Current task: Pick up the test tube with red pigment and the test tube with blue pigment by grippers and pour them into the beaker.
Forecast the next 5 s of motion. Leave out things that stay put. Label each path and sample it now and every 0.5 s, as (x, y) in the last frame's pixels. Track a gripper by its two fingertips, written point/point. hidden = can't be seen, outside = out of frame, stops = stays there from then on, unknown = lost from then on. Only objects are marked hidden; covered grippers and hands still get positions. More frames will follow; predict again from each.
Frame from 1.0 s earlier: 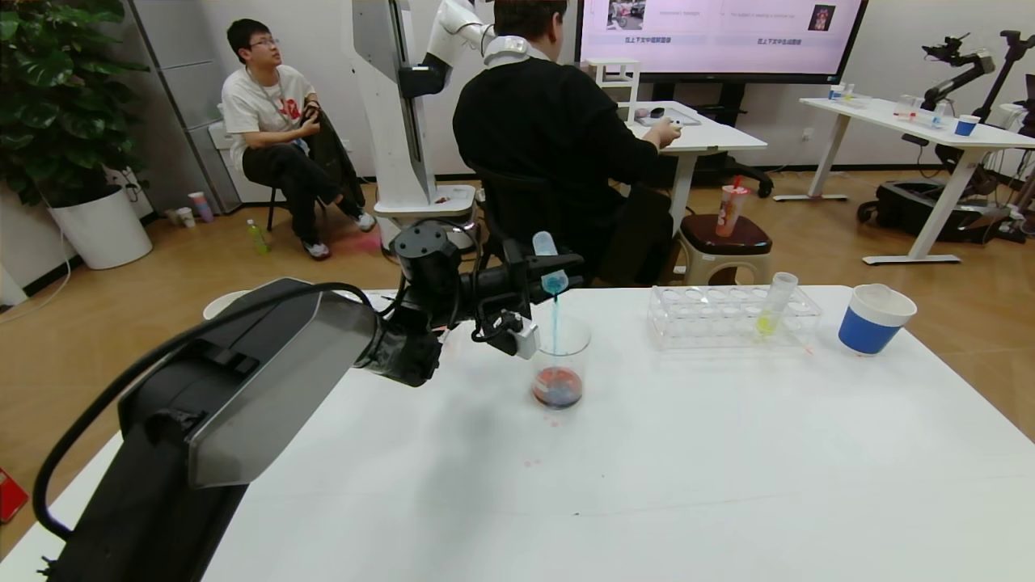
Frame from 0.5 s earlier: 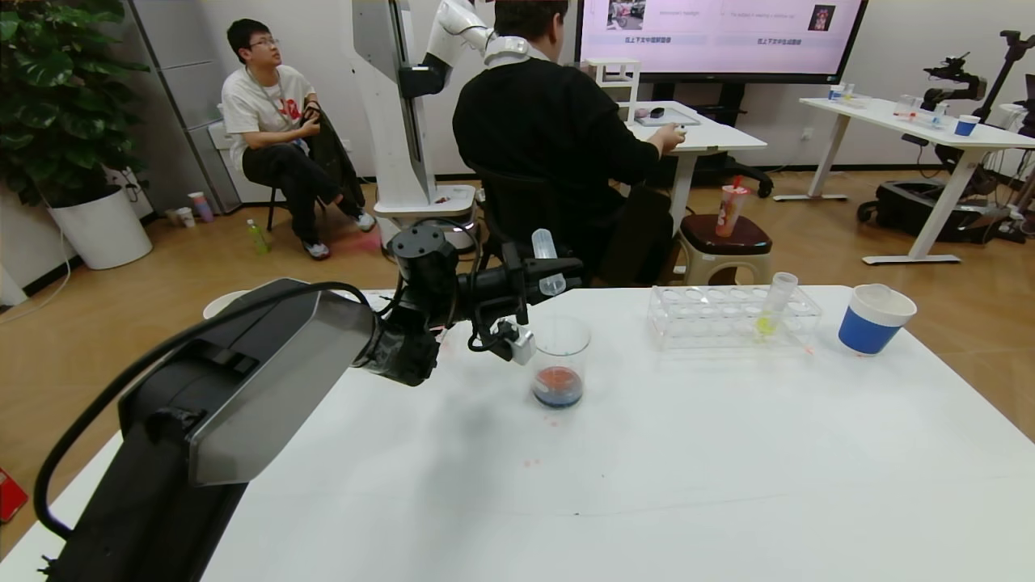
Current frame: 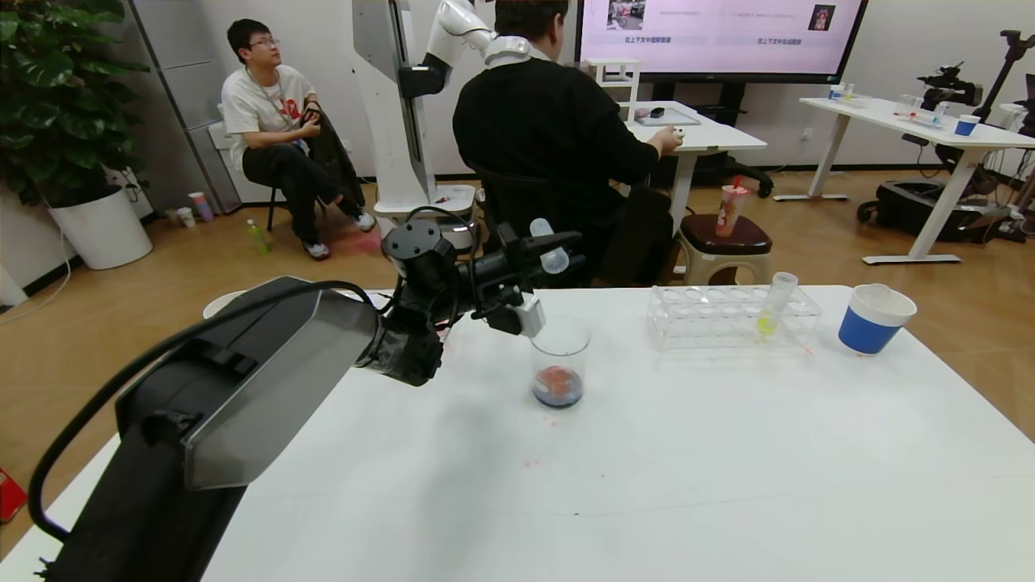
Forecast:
clear test tube for blue pigment: (548, 246) hidden hidden hidden (371, 257) (275, 253) (207, 258) (224, 288) (243, 311) (251, 314) hidden
robot's left gripper: (586, 242)/(588, 260) (510, 147)/(529, 158) (451, 189)/(472, 189) (435, 219)/(457, 216) (356, 213)/(378, 212) (217, 215)/(240, 212) (188, 226)/(211, 222) (207, 267)/(227, 263) (213, 289)/(239, 283) (191, 281)/(261, 267) (269, 222)/(340, 216)

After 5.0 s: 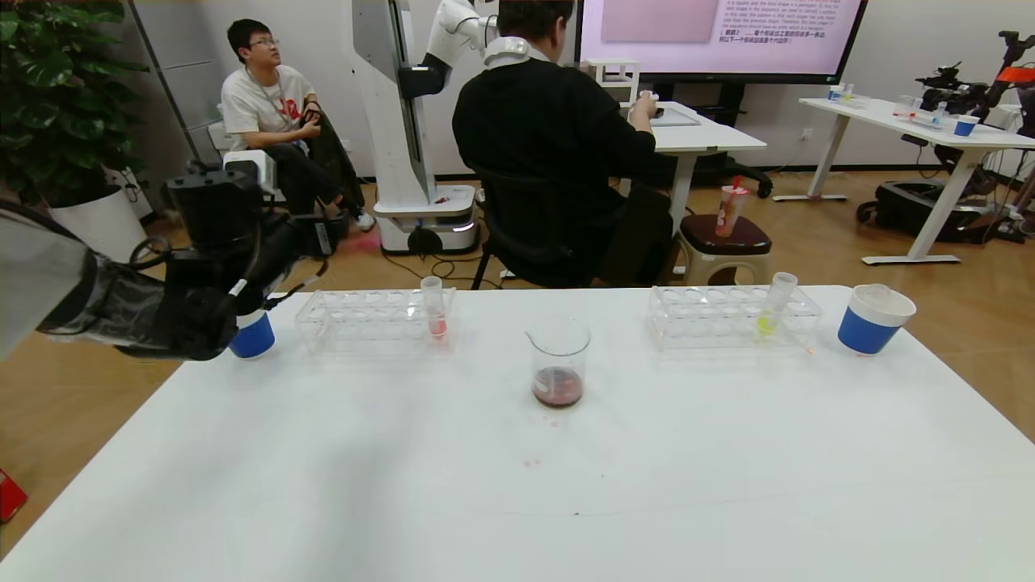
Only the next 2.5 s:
robot's left gripper: (269, 222)/(340, 216) (227, 147)/(322, 147) outside/(108, 155) outside outside outside

